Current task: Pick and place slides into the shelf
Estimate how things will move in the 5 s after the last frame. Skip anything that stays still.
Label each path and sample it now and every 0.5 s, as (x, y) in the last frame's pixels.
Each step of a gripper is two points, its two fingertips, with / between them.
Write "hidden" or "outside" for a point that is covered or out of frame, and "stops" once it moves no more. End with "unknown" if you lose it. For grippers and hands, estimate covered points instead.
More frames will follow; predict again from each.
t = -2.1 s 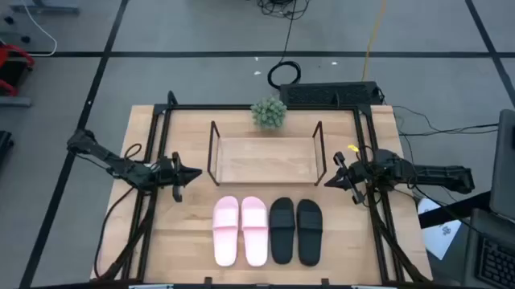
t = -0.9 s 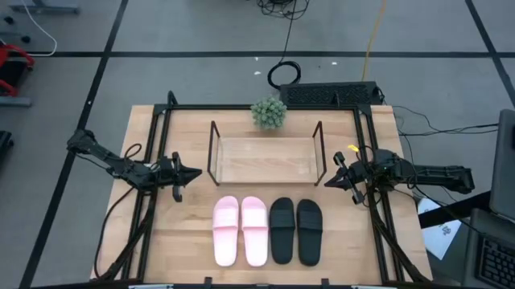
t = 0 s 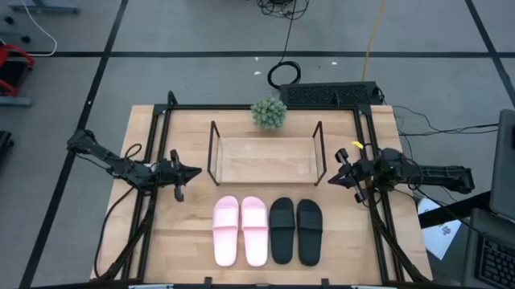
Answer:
robot's left gripper: (202, 170)/(202, 171) (201, 168)/(202, 169) (198, 173)/(198, 174) (189, 179)/(189, 180) (204, 211)/(204, 212) (227, 211)/(227, 213) (234, 228)/(235, 229) (237, 234)/(237, 235) (234, 238)/(235, 239) (226, 240)/(226, 241) (225, 248)/(225, 249)
robot's right gripper: (326, 184)/(326, 184) (331, 178)/(331, 178) (358, 191)/(358, 191) (364, 228)/(364, 228) (338, 237)/(338, 237) (350, 252)/(350, 252) (359, 260)/(359, 260) stops

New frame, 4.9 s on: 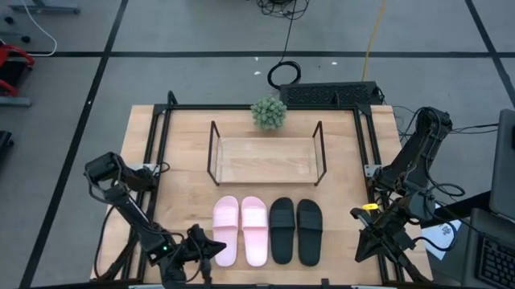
robot's left gripper: (226, 247)/(226, 248) (222, 244)/(222, 245) (219, 239)/(219, 240) (219, 238)/(220, 239) (220, 235)/(221, 236) (221, 236)/(223, 239) (218, 241)/(220, 248) (213, 240)/(214, 243) (217, 233)/(218, 236) stops
robot's right gripper: (357, 262)/(357, 262) (356, 262)/(356, 262) (356, 262)/(356, 262) (356, 262)/(356, 262) (356, 262)/(356, 262) (356, 262)/(356, 262) (356, 262)/(356, 262) (356, 262)/(356, 262) (355, 261)/(355, 261) (355, 261)/(355, 261) (327, 267)/(327, 267)

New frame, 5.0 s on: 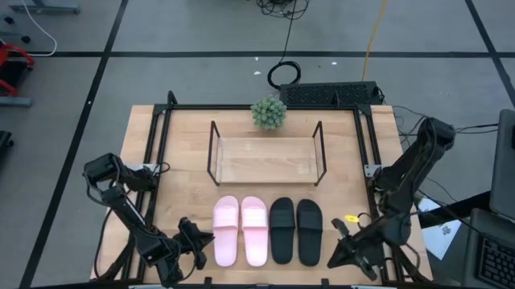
robot's left gripper: (214, 235)/(215, 238) (216, 231)/(218, 233) (211, 230)/(212, 232) (214, 230)/(215, 232) (214, 229)/(215, 231) (216, 224)/(218, 226) (220, 217)/(222, 219) (223, 218)/(223, 218) (223, 220)/(223, 220) (214, 228)/(214, 229) (210, 221)/(211, 223)

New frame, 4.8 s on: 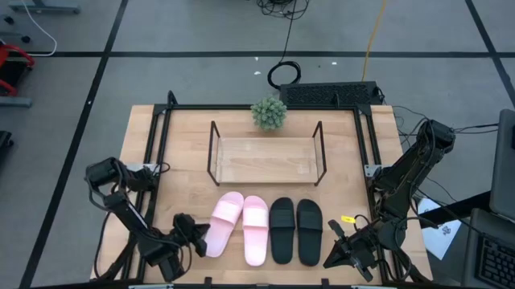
pink slide sandal: (224, 224) (224, 224) (224, 224) (223, 224) (223, 224) (223, 224) (223, 223) (223, 222) (226, 218) (242, 181) (251, 160)
robot's left gripper: (210, 225)/(210, 226) (211, 221)/(211, 221) (205, 218)/(211, 223) (210, 212)/(216, 217) (208, 213)/(214, 218) (211, 206)/(216, 211) (215, 203)/(219, 207) (219, 209)/(219, 209) (219, 201)/(219, 201) (233, 168)/(233, 168) (240, 144)/(240, 144)

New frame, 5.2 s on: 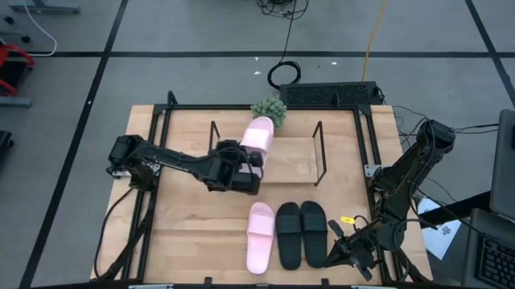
pink slide sandal: (254, 152) (257, 160) (257, 164) (256, 172) (254, 187) (256, 191) (261, 178) (266, 165) (267, 154) (271, 146) (272, 146)
robot's left gripper: (245, 141)/(245, 141) (247, 147)/(247, 147) (247, 151)/(247, 151) (247, 158)/(247, 158) (247, 172)/(247, 172) (247, 179)/(247, 179) (246, 170)/(246, 170) (255, 149)/(255, 149) (254, 135)/(254, 135) (257, 132)/(257, 132) (259, 132)/(259, 132)
robot's right gripper: (324, 266)/(324, 266) (324, 267)/(324, 267) (316, 259)/(316, 259) (288, 239)/(288, 239) (284, 211)/(284, 211) (289, 209)/(288, 203) (289, 210)/(286, 200) (282, 190)/(283, 180) (285, 171)/(289, 162) (281, 158)/(286, 150) (282, 152)/(287, 144)

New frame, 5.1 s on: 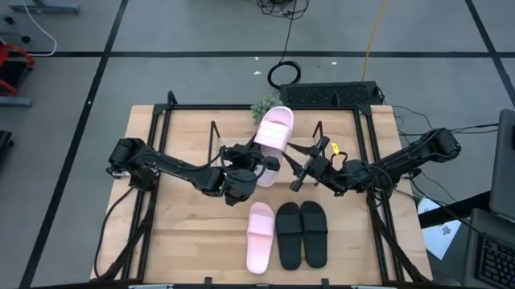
robot's left gripper: (259, 133)/(259, 133) (260, 132)/(260, 132) (261, 135)/(261, 135) (261, 137)/(261, 137) (260, 138)/(260, 138) (259, 140)/(259, 140) (259, 140)/(259, 140) (259, 140)/(261, 140) (256, 133)/(264, 136) (256, 131)/(264, 134) (259, 138)/(267, 141)
robot's right gripper: (282, 151)/(287, 143) (283, 149)/(288, 142) (285, 146)/(290, 139) (285, 146)/(290, 139) (284, 146)/(289, 140) (284, 147)/(287, 143) (286, 144)/(286, 144) (288, 144)/(288, 143) (290, 144)/(290, 144) stops

